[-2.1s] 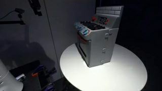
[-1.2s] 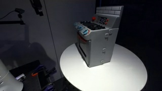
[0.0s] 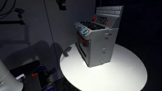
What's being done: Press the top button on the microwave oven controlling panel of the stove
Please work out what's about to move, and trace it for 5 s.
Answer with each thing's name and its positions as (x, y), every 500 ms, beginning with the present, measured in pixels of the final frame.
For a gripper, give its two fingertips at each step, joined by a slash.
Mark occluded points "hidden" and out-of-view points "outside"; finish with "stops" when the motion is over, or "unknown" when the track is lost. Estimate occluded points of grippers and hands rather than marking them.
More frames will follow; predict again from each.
gripper: (64, 11)/(61, 10) (76, 8)/(73, 9) (85, 10)/(81, 11) (85, 10)/(82, 11) (88, 11)/(85, 11) (94, 13)/(91, 13) (100, 17)/(96, 16) (104, 18)/(100, 17) (107, 19)/(102, 18) (107, 20)/(103, 19) (108, 22)/(104, 20)

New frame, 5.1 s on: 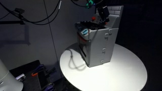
gripper: (108, 22)/(104, 20) (109, 22)/(105, 21) (110, 22)/(106, 21) (111, 23)/(107, 21) (111, 23)/(107, 21) (110, 23)/(106, 21) (110, 21)/(107, 19) (111, 21)/(107, 19) (109, 20)/(105, 18) (104, 17)/(100, 15) (96, 12)/(92, 11)

